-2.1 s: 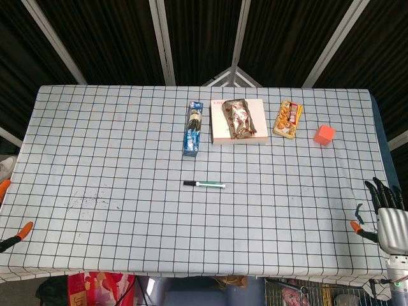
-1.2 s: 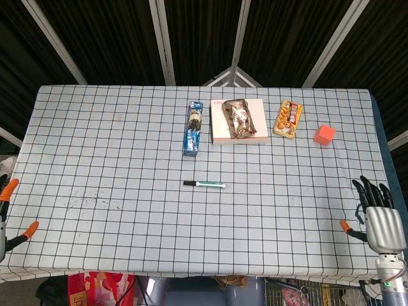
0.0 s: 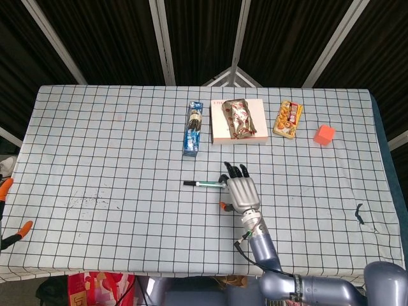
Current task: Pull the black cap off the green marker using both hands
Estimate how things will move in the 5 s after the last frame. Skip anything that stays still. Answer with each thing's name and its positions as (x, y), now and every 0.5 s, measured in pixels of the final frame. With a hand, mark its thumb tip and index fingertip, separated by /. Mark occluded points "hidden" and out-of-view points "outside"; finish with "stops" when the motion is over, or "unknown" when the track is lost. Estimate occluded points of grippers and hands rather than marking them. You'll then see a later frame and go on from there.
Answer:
left robot hand: (31, 222)/(11, 180) (27, 221)/(8, 178) (28, 220)/(8, 178) (25, 220)/(6, 179) (25, 221)/(6, 179) (25, 221)/(7, 179) (25, 221)/(8, 179) (27, 221)/(9, 179) (28, 220)/(10, 179) (42, 218)/(26, 176) (91, 215)/(86, 183)
right robot hand: (222, 203)/(221, 182) (215, 194)/(214, 177) (212, 191)/(212, 176) (214, 190)/(214, 179) (212, 189)/(212, 181) (212, 188)/(212, 181) (213, 188)/(213, 181) (212, 188)/(212, 181) (209, 189)/(209, 182) (208, 187)/(208, 180) (214, 190)/(214, 182)

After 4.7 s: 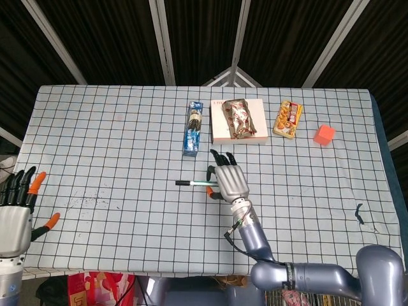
green marker: (206, 184) (217, 187) (215, 191) (211, 192) (205, 193) (194, 196) (189, 194) stops
black marker cap: (182, 183) (189, 186) (187, 190) (183, 191) (177, 193) (166, 199) (160, 193) stops
left robot hand: (59, 214)/(45, 173) (113, 216)/(113, 189) (145, 208)/(148, 191) (152, 203)/(155, 185) (153, 200)/(156, 183) (153, 203)/(157, 184) (156, 202)/(159, 188) (154, 201)/(156, 187) (154, 200)/(156, 188) stops
right robot hand: (208, 187)/(208, 180) (219, 192)/(219, 183) (216, 195)/(216, 187) (212, 196)/(212, 188) (206, 197)/(206, 189) (196, 201)/(195, 192) (190, 198)/(191, 190) stops

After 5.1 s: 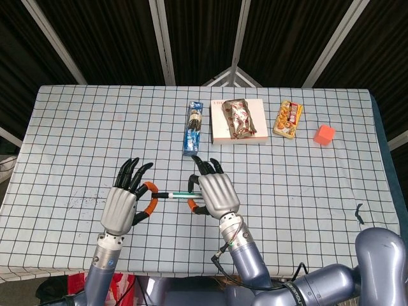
green marker: (189, 196) (189, 196) (189, 196) (192, 195) (199, 196) (205, 200) (208, 203) (211, 203) (215, 201) (221, 198) (224, 197)
black marker cap: (160, 195) (160, 195) (160, 196) (156, 195) (140, 193) (129, 195) (134, 196) (144, 193) stops
left robot hand: (156, 199)/(156, 191) (156, 199)/(157, 191) (156, 199)/(157, 192) (152, 198)/(153, 191) (136, 197)/(136, 190) (126, 198)/(125, 191) (131, 199)/(131, 192) (140, 197)/(141, 184) (139, 199)/(139, 171) (99, 198)/(96, 164) (53, 202)/(47, 166)
right robot hand: (190, 200)/(191, 191) (189, 200)/(190, 192) (190, 200)/(191, 193) (194, 200)/(194, 191) (202, 200)/(202, 192) (208, 204)/(208, 196) (211, 207)/(211, 200) (214, 207)/(214, 200) (218, 205)/(218, 198) (224, 202)/(224, 195) (228, 201)/(228, 194)

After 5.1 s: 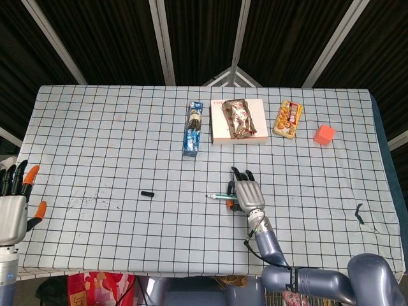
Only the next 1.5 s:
left robot hand: (44, 203)/(38, 166) (34, 204)/(26, 169) (33, 205)/(25, 170) (26, 205)/(15, 169)
right robot hand: (228, 201)/(229, 194) (231, 201)/(231, 192) (237, 199)/(233, 178) (240, 195)/(238, 164)

